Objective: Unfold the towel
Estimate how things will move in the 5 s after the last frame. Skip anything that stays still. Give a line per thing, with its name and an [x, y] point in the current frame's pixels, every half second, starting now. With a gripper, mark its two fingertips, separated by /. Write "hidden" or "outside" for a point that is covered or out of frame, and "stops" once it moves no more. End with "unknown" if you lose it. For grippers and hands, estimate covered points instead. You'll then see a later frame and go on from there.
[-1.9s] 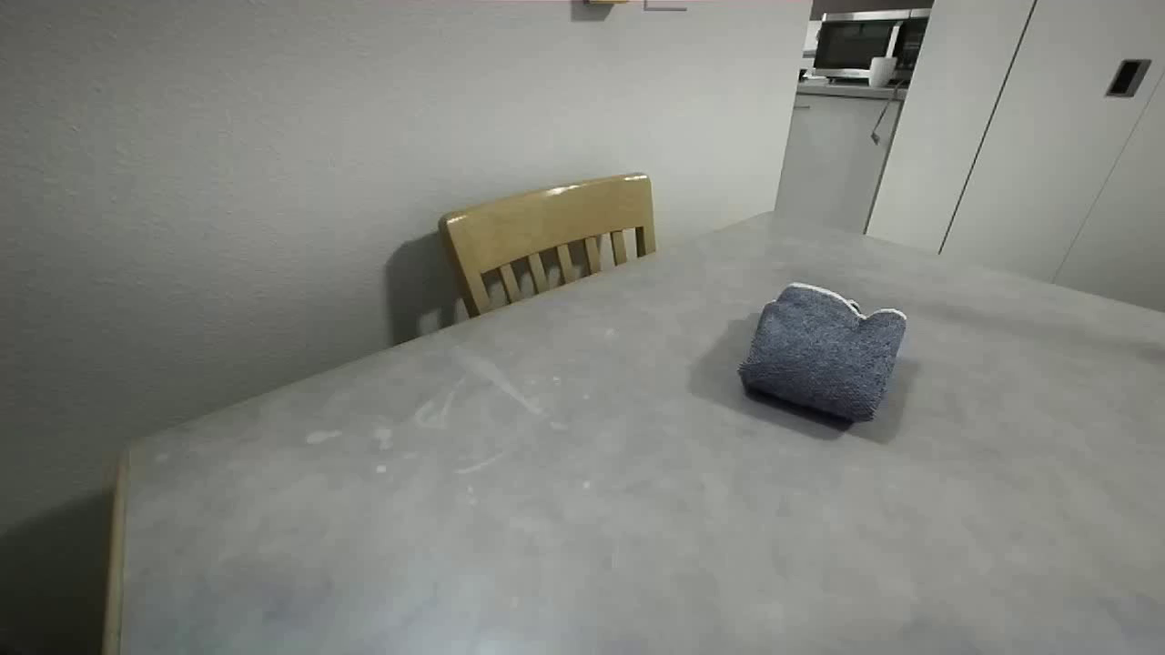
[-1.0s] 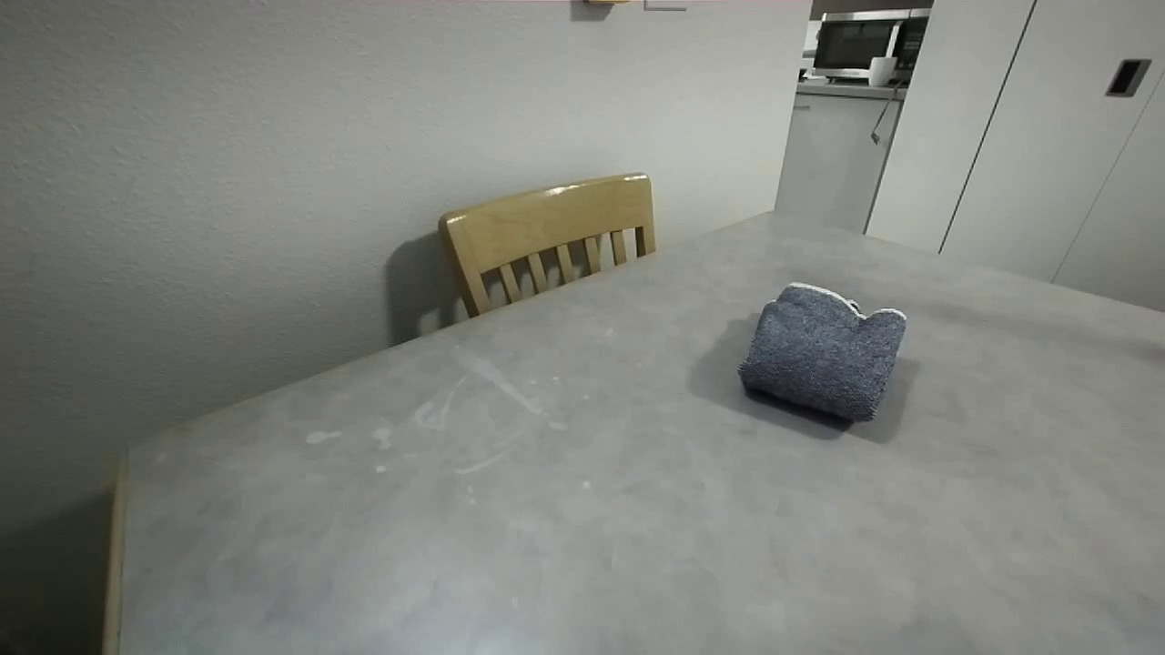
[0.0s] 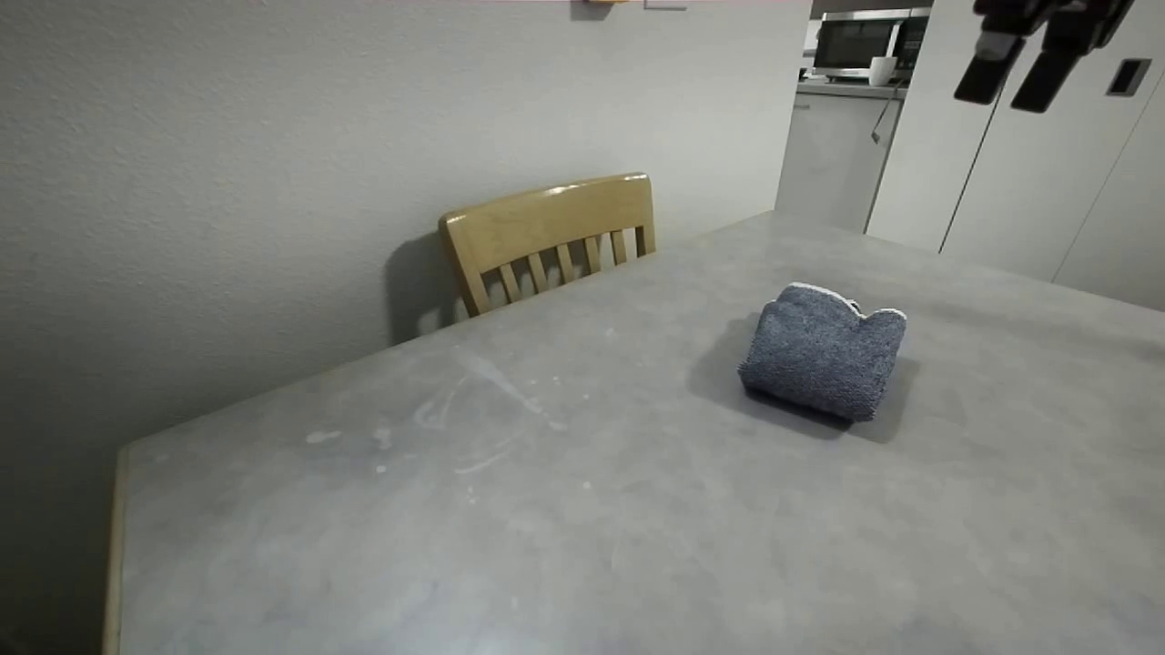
gripper: [1021, 106]/[973, 99] [1006, 121]/[958, 113] [938, 157]/[875, 140] [895, 227]/[830, 211] [896, 245]/[834, 232] [910, 262]/[858, 267] [907, 266]/[860, 274] [924, 259]/[874, 263] [902, 289]/[858, 284] [894, 315]/[852, 307] [889, 327]/[848, 319]

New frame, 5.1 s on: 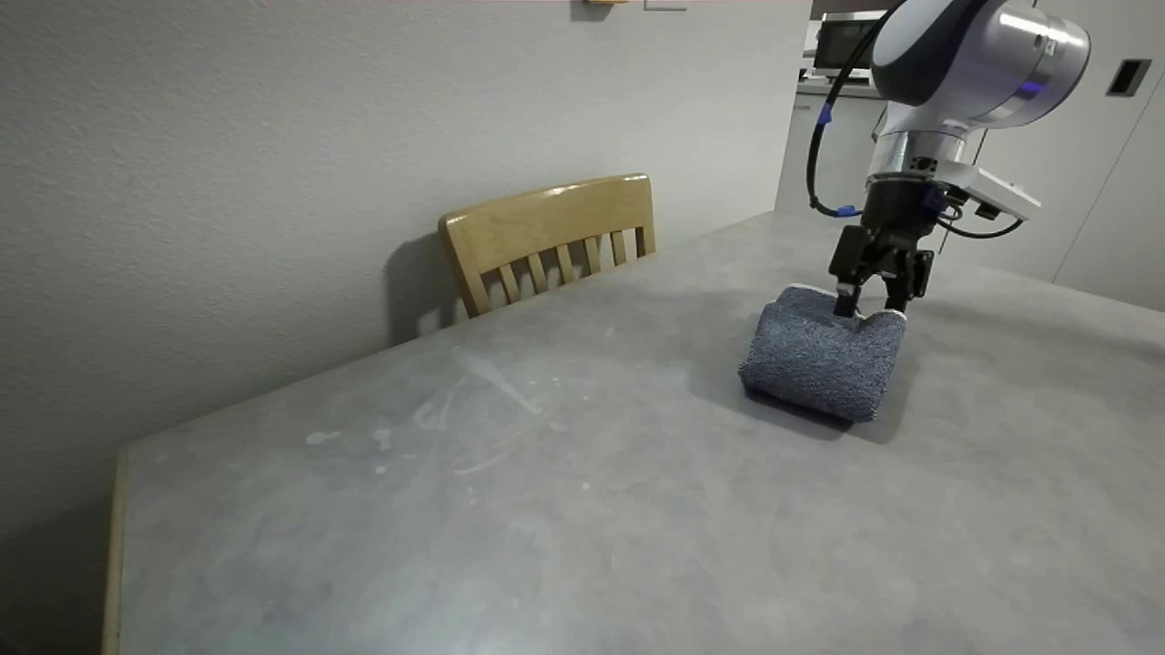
blue-gray towel with white trim: [823, 355] [823, 355] [823, 355] [823, 355] [823, 351] [814, 358] [798, 358] [784, 368] [803, 398] [804, 412] [795, 427]
gripper: [889, 327]/[848, 319] [889, 330]/[849, 322] [880, 345]/[856, 341] [865, 329]/[861, 328] [857, 306]/[853, 306] [830, 312]/[827, 314] [802, 328]/[801, 332] [779, 358]/[780, 362] [822, 443]/[824, 448] [823, 490]/[826, 495] [789, 516]/[796, 527]

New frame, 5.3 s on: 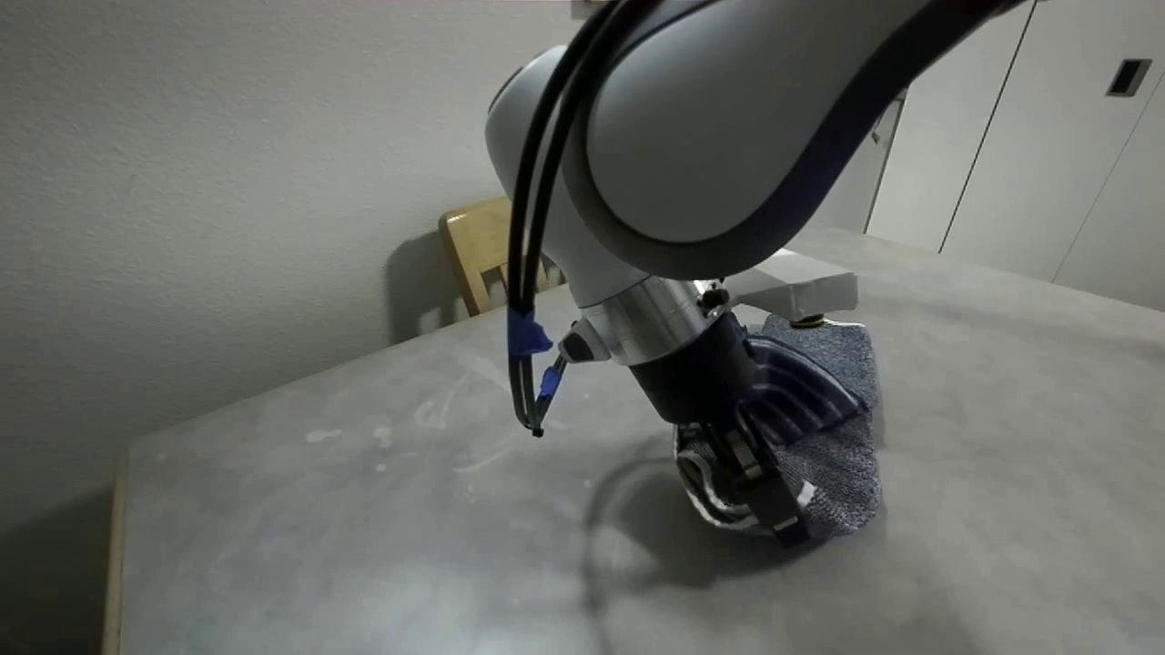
gripper: [772, 504]/[793, 537] [728, 474]/[753, 551] [670, 446]/[667, 538] [631, 396]/[598, 478] [641, 365]/[590, 428] [635, 366]/[604, 387] [656, 348]/[655, 348] [777, 283]/[776, 283] [859, 261]/[859, 261] [919, 271]/[919, 271] [926, 284]/[926, 284]

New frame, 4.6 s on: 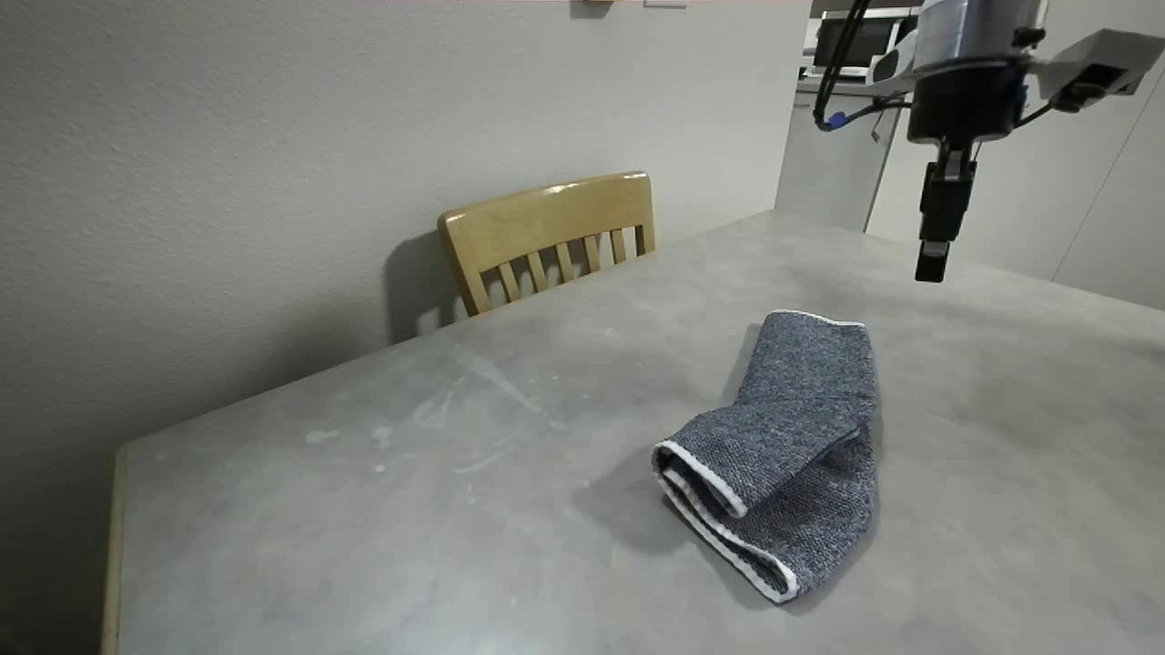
blue-gray towel with white trim: [783, 455] [783, 455] [783, 455] [783, 455] [785, 460] [788, 468] [791, 477] stops
gripper: [927, 281]/[927, 281] [926, 284]/[927, 285] [900, 308]/[905, 315] [831, 354]/[854, 385] [796, 394]/[829, 439] [806, 412]/[823, 434] [834, 436]/[835, 437] [837, 434]/[846, 437] [821, 409]/[871, 421] [813, 348]/[820, 352] [784, 354]/[784, 354]

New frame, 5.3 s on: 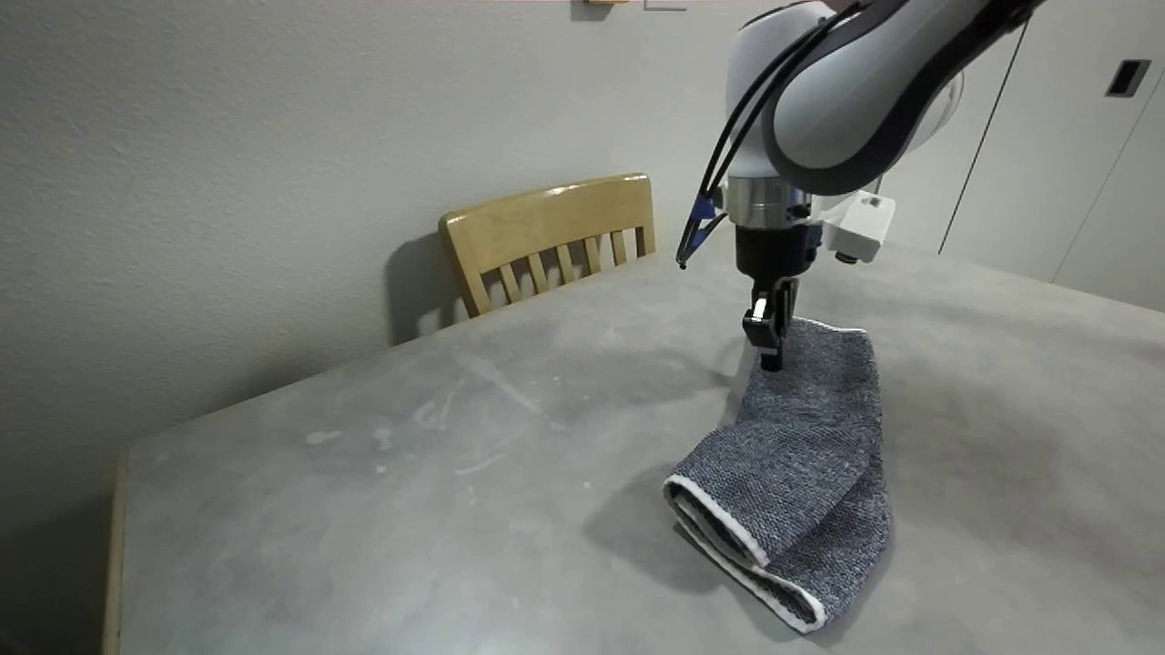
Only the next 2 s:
blue-gray towel with white trim: [794, 477] [792, 466] [798, 443] stops
gripper: [771, 366]/[771, 367] [779, 364]/[779, 364] [804, 335]/[803, 335] [794, 340]/[792, 341] [832, 338]/[813, 356]

